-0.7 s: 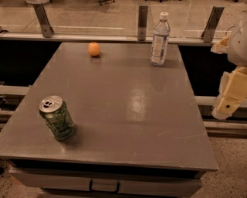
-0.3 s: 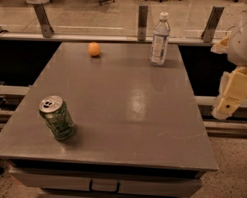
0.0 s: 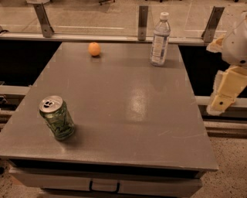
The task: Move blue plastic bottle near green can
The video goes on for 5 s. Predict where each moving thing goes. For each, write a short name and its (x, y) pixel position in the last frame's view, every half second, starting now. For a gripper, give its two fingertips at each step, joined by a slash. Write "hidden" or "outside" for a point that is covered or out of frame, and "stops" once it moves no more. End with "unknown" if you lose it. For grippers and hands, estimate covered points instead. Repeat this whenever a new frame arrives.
clear plastic bottle with blue label: (160, 40) (160, 40) (160, 40) (160, 40) (160, 40) (159, 40) (156, 39) (157, 30) (151, 28) (140, 24) (128, 17)
robot gripper: (212, 112)/(208, 48) (194, 95)/(198, 42) (178, 79)/(191, 34) (166, 66)/(184, 28) (157, 59)/(178, 27) (152, 53)/(164, 34) (151, 48)/(156, 38) (152, 39)/(157, 29) (145, 37)/(151, 27) (135, 33)/(140, 23) (122, 27)/(127, 17)

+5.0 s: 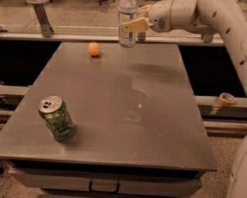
clear plastic bottle with blue label: (128, 17) (114, 25) (101, 33) (92, 41) (91, 50) (90, 61) (90, 74) (89, 86) (86, 93) (81, 99) (80, 101)
robot gripper: (122, 27)/(127, 17) (108, 35)/(114, 23) (95, 42)/(101, 30) (86, 50)/(92, 37) (86, 59)/(92, 46) (87, 71)/(92, 57) (89, 86)/(91, 70) (90, 98)/(90, 80) (88, 105)/(87, 86) (91, 114)/(81, 85) (100, 119)/(81, 78)

